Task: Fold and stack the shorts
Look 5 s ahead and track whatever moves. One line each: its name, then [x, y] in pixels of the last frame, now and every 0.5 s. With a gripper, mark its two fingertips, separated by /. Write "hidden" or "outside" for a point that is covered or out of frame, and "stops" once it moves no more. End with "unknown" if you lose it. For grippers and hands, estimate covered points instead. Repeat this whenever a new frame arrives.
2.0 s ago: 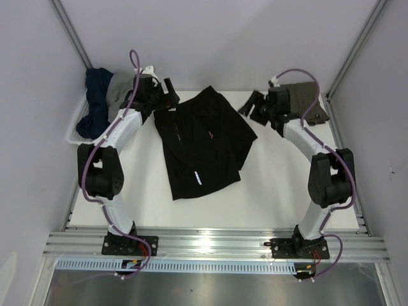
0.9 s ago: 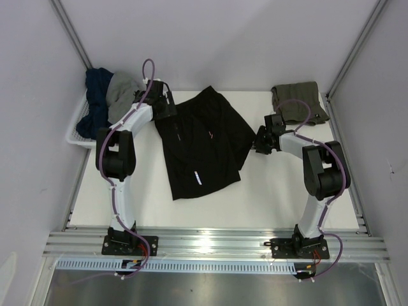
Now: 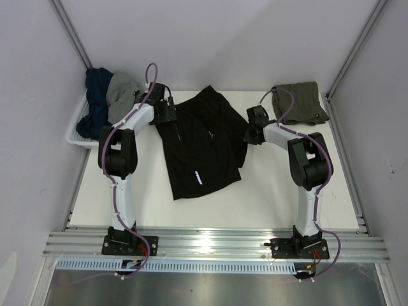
black shorts: [203, 143] [208, 143] [214, 145] [217, 146] [219, 148] [222, 149] [219, 148] [218, 147] [217, 149] stops
robot's left gripper: [159, 124]/[174, 120] [162, 123]/[175, 120] [161, 117]/[176, 115] [166, 107]/[182, 109] [178, 115]/[187, 117] [184, 121]/[184, 121] [167, 123]/[167, 123] [171, 124]/[171, 124] [169, 125]/[169, 125] [165, 134]/[165, 134] [166, 134]/[166, 134]
robot's right gripper: [249, 142]/[249, 142] [268, 151]/[268, 151] [276, 156]/[276, 156] [279, 158]/[279, 158] [281, 159]/[281, 159] [283, 159]/[283, 159] [288, 160]/[288, 160] [265, 151]/[280, 157] [224, 185]/[234, 184] [222, 199]/[231, 198] [230, 201]/[238, 199]

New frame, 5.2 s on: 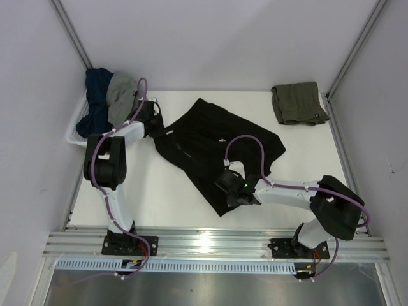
black shorts: [217, 151] [217, 152] [217, 153] [215, 155] [213, 156] [213, 157] [213, 157] [212, 157] [211, 159] [209, 161] [209, 163]
robot's left gripper: [166, 134]/[166, 134] [166, 132]/[166, 132] [166, 130]/[166, 130] [166, 129]/[166, 129] [166, 127]/[166, 127] [166, 127]/[166, 127] [166, 127]/[166, 127] [166, 127]/[166, 127] [165, 125]/[165, 125] [164, 127]/[164, 127] [163, 130]/[163, 130]
robot's right gripper: [231, 201]/[238, 200] [235, 201]/[235, 201] [234, 202]/[234, 202] [230, 207]/[230, 207] [226, 213]/[228, 212] [220, 215]/[229, 210] [224, 211]/[225, 211] [224, 210]/[224, 210] [218, 210]/[218, 210] [224, 230]/[232, 223] [215, 230]/[227, 225]

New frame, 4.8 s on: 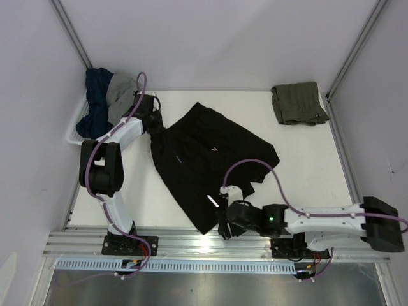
robot's right gripper: [219, 231]/[232, 224] [205, 229]/[216, 227] [195, 233]/[207, 230] [198, 233]/[209, 233] [197, 225]/[207, 226] [196, 224]/[206, 227] [203, 220]/[211, 223] [208, 219]/[214, 222] [206, 225]/[213, 228] [200, 225]/[207, 229] [197, 224]/[203, 227]

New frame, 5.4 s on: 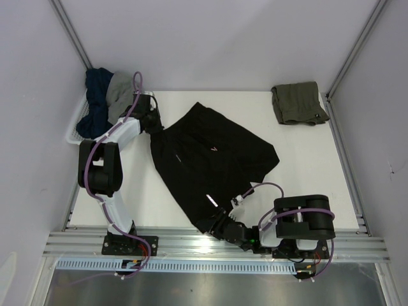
black shorts: [209, 163] [209, 163] [209, 163] [209, 163] [209, 162] [212, 159] [203, 159] [195, 163] [188, 162] [187, 146] [188, 117]
robot's left gripper: [162, 130]/[162, 130] [162, 130]/[162, 130] [161, 131]/[161, 131] [161, 130]/[161, 130] [161, 129]/[161, 129] [163, 122]/[163, 122] [149, 110]/[149, 110] [140, 117]/[140, 117] [130, 115]/[130, 115] [124, 104]/[124, 104] [125, 59]/[125, 59]
robot's right gripper: [198, 221]/[201, 223] [209, 217]/[211, 220] [214, 216]/[215, 218] [211, 217]/[212, 218] [210, 217]/[210, 217] [220, 215]/[220, 215] [231, 210]/[231, 210] [248, 192]/[248, 192] [251, 165]/[251, 165] [255, 128]/[255, 128] [261, 83]/[261, 83]

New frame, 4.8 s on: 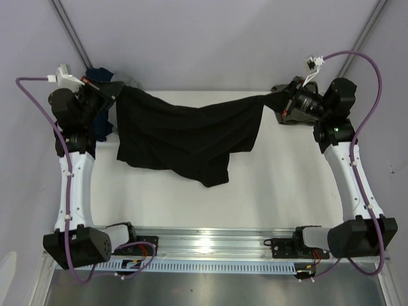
black shorts: [187, 135] [191, 95] [201, 99] [207, 121] [218, 100] [224, 91] [197, 159] [204, 192] [204, 188] [218, 130] [244, 102]
robot's left gripper: [122, 82]/[122, 82] [129, 20]/[129, 20] [150, 38]/[150, 38] [142, 32]/[142, 32] [171, 17]/[171, 17] [164, 53]/[164, 53] [151, 138]/[151, 138] [152, 175]/[152, 175] [152, 174]/[152, 174] [178, 86]/[178, 86] [192, 77]/[192, 77]
robot's right gripper: [259, 98]/[259, 98] [280, 62]/[280, 62] [302, 74]/[302, 74] [304, 75]/[304, 75] [295, 46]/[295, 46] [286, 58]/[286, 58] [257, 153]/[257, 153] [255, 160]/[255, 160] [243, 132]/[243, 132] [281, 63]/[281, 63] [299, 93]/[299, 93]

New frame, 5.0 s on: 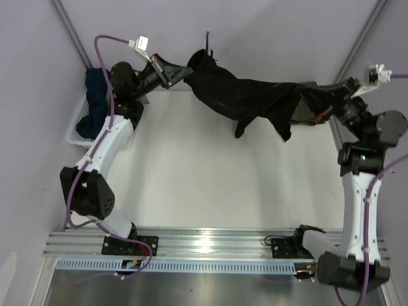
black shorts: [245, 95] [233, 164] [223, 139] [251, 104] [237, 124] [230, 128] [226, 145] [227, 97] [231, 84] [226, 107] [222, 129]
robot's left gripper: [192, 69]/[192, 69] [182, 78]/[182, 78] [191, 60]/[191, 60] [192, 93]/[192, 93] [188, 107]/[188, 107] [167, 77]/[167, 77] [175, 53]/[175, 53] [186, 36]/[186, 36] [174, 23]/[174, 23] [154, 28]/[154, 28] [181, 33]/[181, 33]
robot's right gripper: [298, 87]/[298, 87] [302, 108]/[302, 108] [289, 66]/[289, 66] [284, 73]/[284, 73] [282, 94]/[282, 94] [303, 89]/[303, 89] [303, 57]/[303, 57] [290, 41]/[290, 41] [307, 23]/[307, 23] [321, 42]/[321, 42] [298, 36]/[298, 36]

